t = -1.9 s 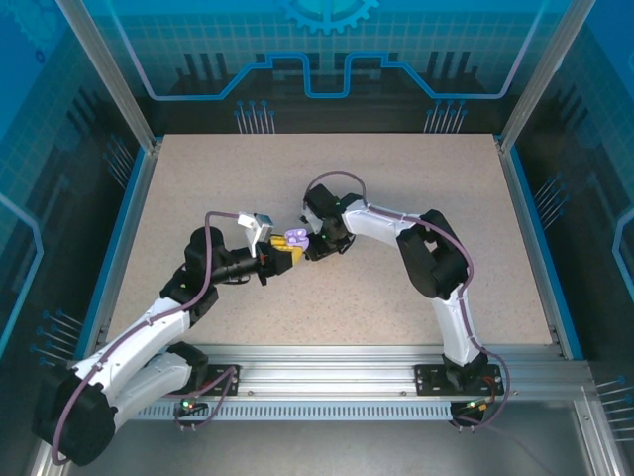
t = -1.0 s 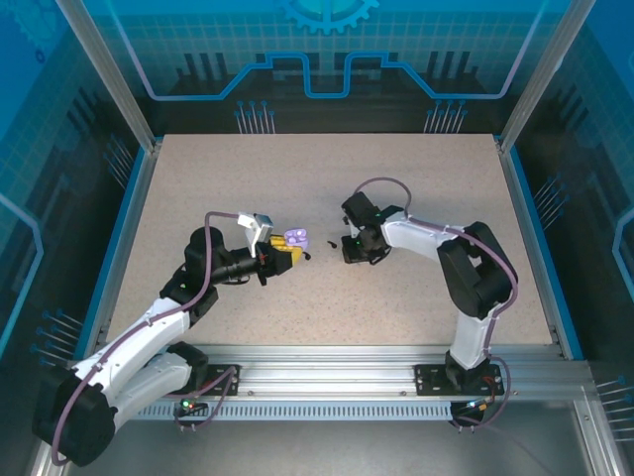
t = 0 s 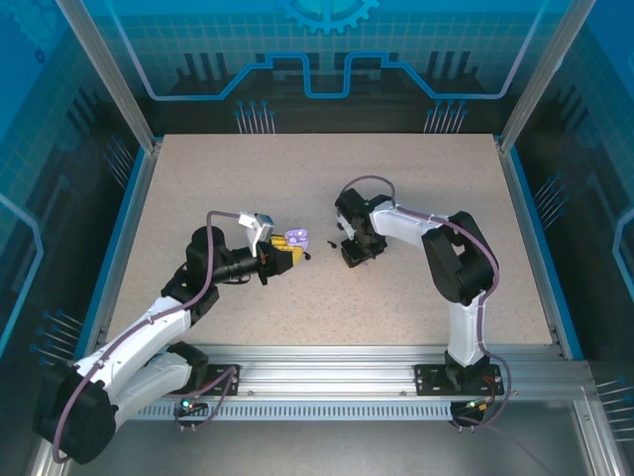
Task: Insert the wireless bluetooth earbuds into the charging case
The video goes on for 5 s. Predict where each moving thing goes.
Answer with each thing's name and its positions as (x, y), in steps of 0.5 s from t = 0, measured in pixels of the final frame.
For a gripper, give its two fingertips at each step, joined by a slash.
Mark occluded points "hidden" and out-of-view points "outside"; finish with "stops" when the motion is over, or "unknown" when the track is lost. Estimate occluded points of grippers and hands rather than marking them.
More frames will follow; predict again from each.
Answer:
purple charging case: (296, 239) (296, 239) (296, 239) (296, 239) (296, 239) (300, 238) (310, 232) (322, 221) (328, 215) stops
robot's left gripper: (298, 245)/(300, 249) (297, 245)/(300, 249) (297, 245)/(300, 249) (297, 245)/(300, 249) (297, 245)/(300, 249) (299, 244)/(302, 248) (309, 240)/(312, 243) (323, 226)/(326, 230) (333, 220)/(335, 224) stops
robot's right gripper: (354, 263)/(366, 256) (354, 263)/(364, 256) (355, 263)/(364, 256) (357, 265)/(366, 258) (358, 264)/(363, 261) (367, 247)/(372, 246) (356, 217)/(359, 217) (340, 203)/(343, 202) (331, 201)/(334, 200) stops

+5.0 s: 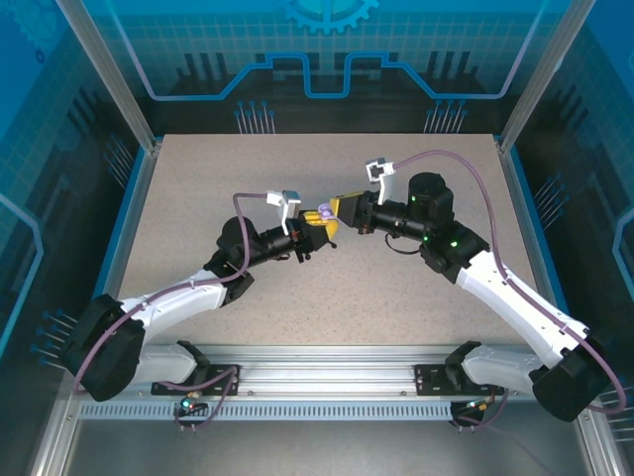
purple charging case: (328, 213) (327, 212) (327, 212) (326, 212) (326, 213) (327, 220) (332, 229) (340, 230) (344, 231) (334, 224) (324, 216)
purple earbud: hidden hidden hidden hidden (331, 212) (332, 219) (338, 228) (346, 230) (350, 232) hidden hidden
robot's left gripper: (334, 219)/(336, 223) (333, 217)/(335, 221) (331, 216)/(334, 220) (331, 217)/(334, 221) (330, 218)/(332, 223) (328, 225)/(331, 230) (333, 235)/(335, 241) (342, 236)/(343, 242) (344, 237)/(346, 242) (346, 238)/(347, 243) (333, 226)/(335, 230)
robot's right gripper: (333, 202)/(336, 201) (331, 205)/(334, 203) (330, 205)/(334, 203) (330, 207)/(337, 203) (333, 211)/(345, 205) (345, 210)/(360, 205) (359, 212)/(372, 209) (348, 222)/(359, 218) (347, 224)/(357, 218) (351, 219)/(363, 213) (371, 217)/(386, 214)

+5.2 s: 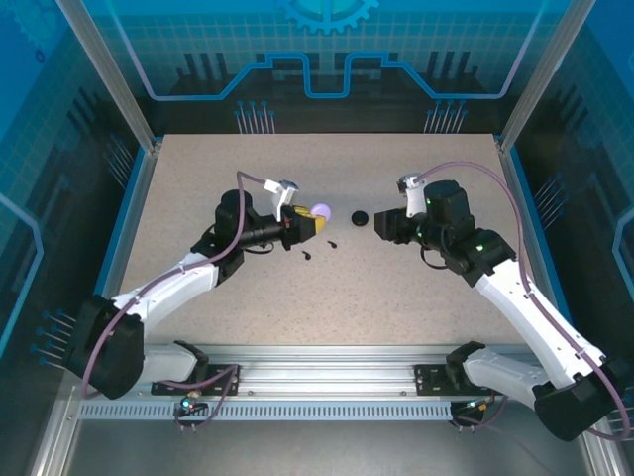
purple charging case: (320, 213) (308, 208) (297, 206) (294, 215) hidden hidden (293, 222) stops
robot's left gripper: (320, 217)/(323, 220) (302, 206)/(305, 207) (297, 214)/(302, 214) (294, 227)/(298, 227) (293, 228)/(298, 227) (287, 229)/(297, 227) (266, 231)/(294, 227) (249, 210)/(283, 208) (283, 219)/(309, 216) (329, 208)/(350, 204) (351, 200)/(362, 197)
robot's right gripper: (377, 217)/(393, 213) (378, 219)/(394, 215) (380, 217)/(396, 214) (384, 218)/(400, 215) (385, 218)/(401, 215) (386, 218)/(402, 215) (389, 220)/(405, 216) (386, 222)/(404, 220) (375, 222)/(392, 222) (372, 212)/(384, 215) (369, 220)/(375, 222)

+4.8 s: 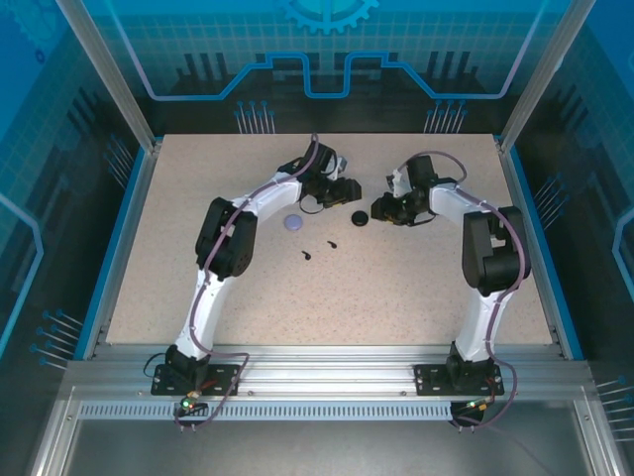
black charging case: (360, 218) (360, 218) (360, 220) (361, 222) (361, 222) (361, 222) (360, 222) (359, 222) (358, 220) (353, 216) (341, 203)
robot's left gripper: (345, 202)/(359, 198) (353, 208)/(364, 204) (350, 220)/(360, 216) (350, 230)/(361, 226) (340, 217)/(351, 211) (345, 216)/(355, 210) (347, 222)/(358, 217) (351, 224)/(360, 218) (353, 222)/(360, 217) (357, 223)/(361, 220) (339, 203)/(343, 201)
robot's right gripper: (371, 217)/(378, 219) (366, 227)/(372, 229) (369, 221)/(374, 223) (372, 221)/(379, 223) (366, 216)/(375, 219) (365, 219)/(371, 222) (365, 219)/(369, 221) (365, 219)/(369, 221) (364, 219)/(368, 221) (365, 221)/(370, 223) (374, 201)/(381, 202)

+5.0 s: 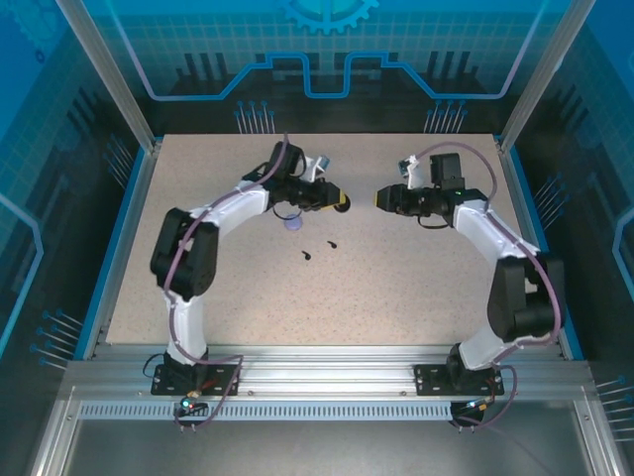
black charging case: (341, 203) (336, 201) (336, 211) (336, 215) (336, 215) (338, 206) (341, 199) (344, 198) (344, 207) (342, 213) (341, 212)
robot's left gripper: (339, 204)/(343, 202) (334, 199)/(337, 201) (336, 208)/(337, 211) (337, 213)/(338, 216) (335, 212)/(338, 217) (335, 203)/(341, 210) (339, 201)/(343, 204) (342, 198)/(344, 200) (342, 210)/(343, 212) (341, 215)/(342, 218) (340, 214)/(342, 218)
robot's right gripper: (374, 201)/(381, 203) (369, 204)/(374, 201) (347, 215)/(350, 209) (342, 220)/(343, 215) (342, 218)/(342, 216) (345, 209)/(346, 207) (350, 199)/(351, 197) (352, 198)/(353, 197) (352, 205)/(354, 199) (345, 213)/(346, 209) (346, 211)/(346, 208)

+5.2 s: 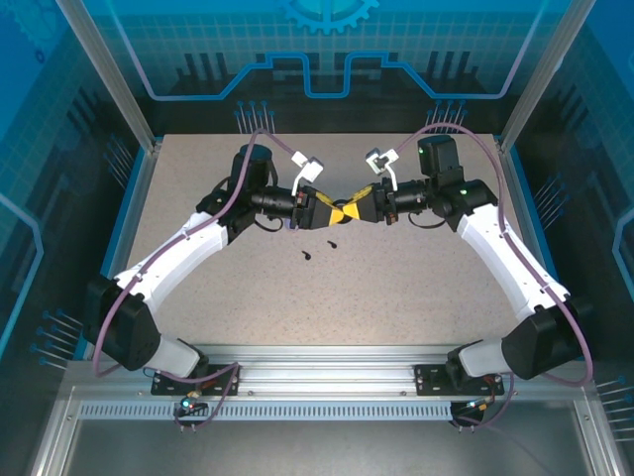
black charging case: (341, 211) (341, 210) (341, 209) (340, 209) (339, 210) (339, 213) (341, 222) stops
robot's left gripper: (341, 211)/(343, 216) (341, 208)/(343, 214) (341, 209)/(343, 216) (341, 212)/(342, 219) (341, 215)/(342, 219) (344, 218)/(344, 222) (344, 224)/(344, 230) (343, 225)/(343, 231) stops
robot's right gripper: (346, 209)/(347, 207) (347, 206)/(347, 204) (347, 206)/(348, 204) (347, 205)/(347, 203) (344, 208)/(345, 205) (344, 210)/(346, 204) (350, 212)/(356, 199) (350, 233)/(353, 215) (348, 231)/(351, 214) (347, 224)/(354, 208) (349, 213)/(358, 198)

